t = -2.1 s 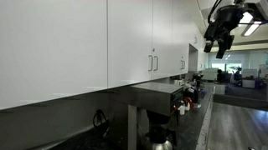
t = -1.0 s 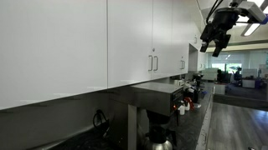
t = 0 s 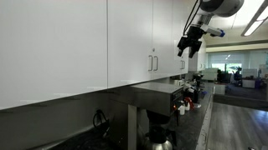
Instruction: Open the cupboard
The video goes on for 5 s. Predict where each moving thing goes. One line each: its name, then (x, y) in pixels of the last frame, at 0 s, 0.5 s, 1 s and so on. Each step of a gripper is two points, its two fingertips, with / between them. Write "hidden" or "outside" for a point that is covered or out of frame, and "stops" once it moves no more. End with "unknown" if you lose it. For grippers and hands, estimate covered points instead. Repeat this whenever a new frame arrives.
gripper: (189, 58)/(180, 56) (182, 59)/(173, 58) (182, 58)/(173, 58) (181, 58)/(172, 57) (179, 59)/(170, 58) (174, 60)/(166, 60) (171, 61)/(162, 61) (168, 62)/(160, 62) (167, 60)/(158, 61) (165, 61)/(157, 63) (165, 59)/(157, 63)

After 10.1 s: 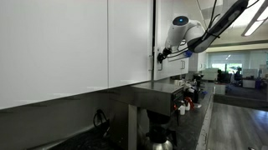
white cupboard door: (164, 39) (165, 39) (166, 39) (168, 39) (170, 39) (173, 40) (175, 40) (176, 40) (178, 40) (179, 40) (182, 39)
gripper: (171, 60)/(160, 63) (173, 60)/(162, 63) (176, 61)/(165, 63) (179, 61)/(168, 63) (183, 62)/(172, 62) (187, 62)/(175, 62) (189, 63)/(178, 62) (192, 63)/(181, 62) (196, 64)/(185, 62) (198, 64)/(186, 62) (201, 65)/(190, 62)

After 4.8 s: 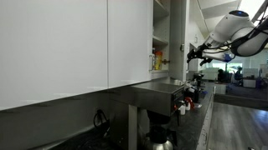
white cupboard door: (179, 40) (186, 39) (189, 39) (192, 39) (194, 39) stops
gripper: (199, 65)/(188, 62) (220, 61)/(206, 58) (244, 52)/(228, 49) (243, 52)/(227, 49) (237, 52)/(222, 48) (218, 63)/(204, 57) (220, 64)/(205, 59) (221, 62)/(207, 56) stops

